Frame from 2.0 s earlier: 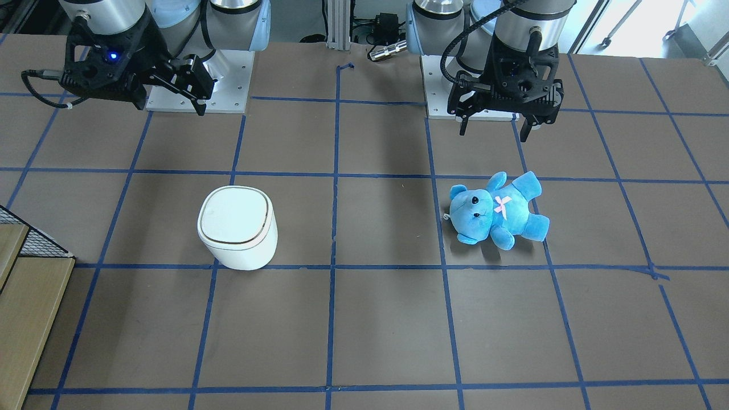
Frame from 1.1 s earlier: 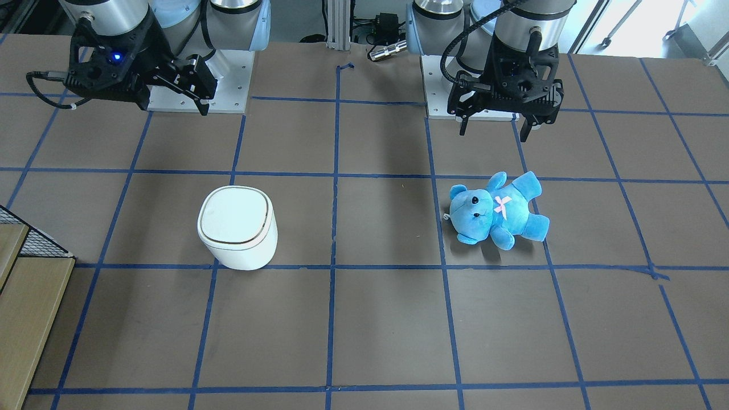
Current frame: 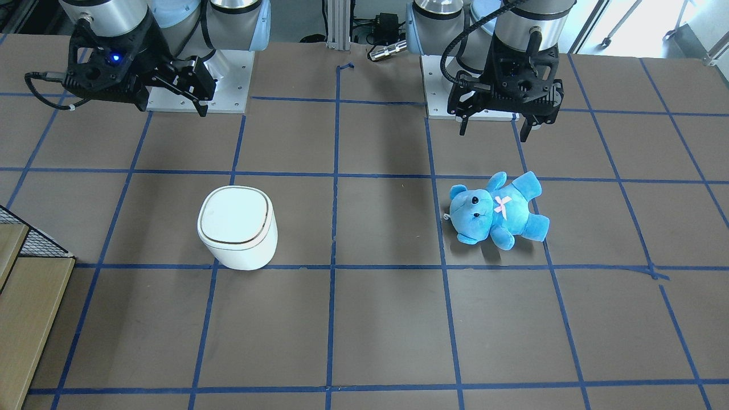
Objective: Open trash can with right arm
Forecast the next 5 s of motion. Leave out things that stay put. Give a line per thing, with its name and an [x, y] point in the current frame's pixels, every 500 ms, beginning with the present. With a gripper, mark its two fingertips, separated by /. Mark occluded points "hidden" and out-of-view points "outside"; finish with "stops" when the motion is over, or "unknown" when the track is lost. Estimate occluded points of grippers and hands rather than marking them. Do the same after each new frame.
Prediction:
robot's right gripper: [203, 113]/[148, 107] [201, 113]/[146, 107] [201, 113]/[146, 107] [201, 114]/[146, 108] [201, 114]/[146, 108] [197, 118]/[156, 113] [183, 121]/[182, 121] [188, 156]/[188, 156] [198, 186]/[198, 186] [201, 193]/[201, 193] [203, 203]/[202, 203]

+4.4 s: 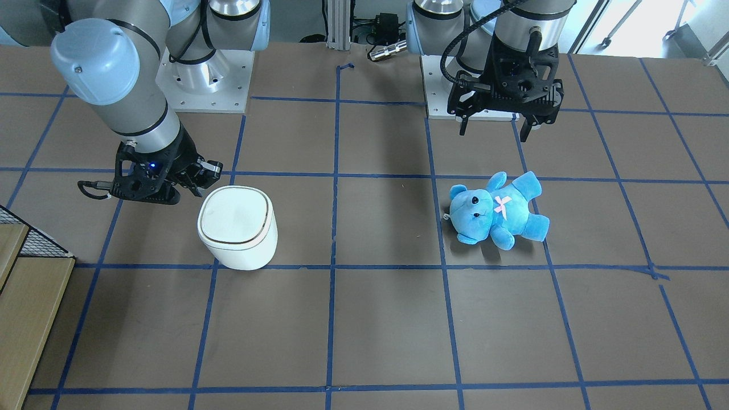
robot's right gripper: [201, 192]/[200, 192] [202, 201]/[202, 201] [205, 207]/[205, 207] [212, 211]/[212, 211] [212, 213]/[212, 213] [213, 215]/[213, 215] [214, 216]/[214, 216] [214, 217]/[214, 217] [204, 211]/[203, 211] [187, 189]/[186, 189] [185, 163]/[167, 160]

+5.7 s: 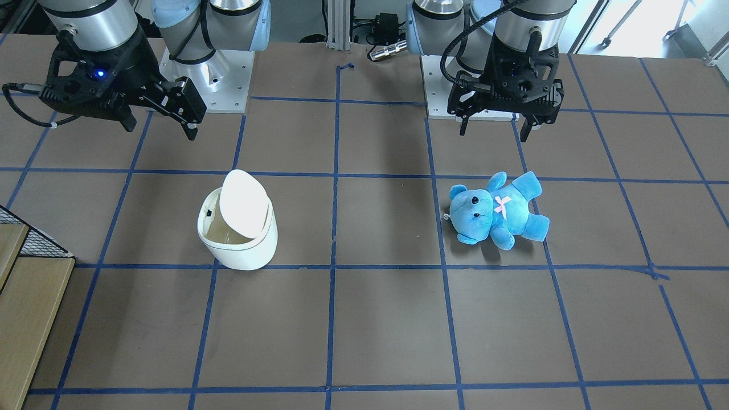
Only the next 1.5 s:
robot's right gripper: [192, 137]/[136, 129] [195, 132]/[139, 124] [198, 128]/[143, 120] [199, 123]/[144, 115]

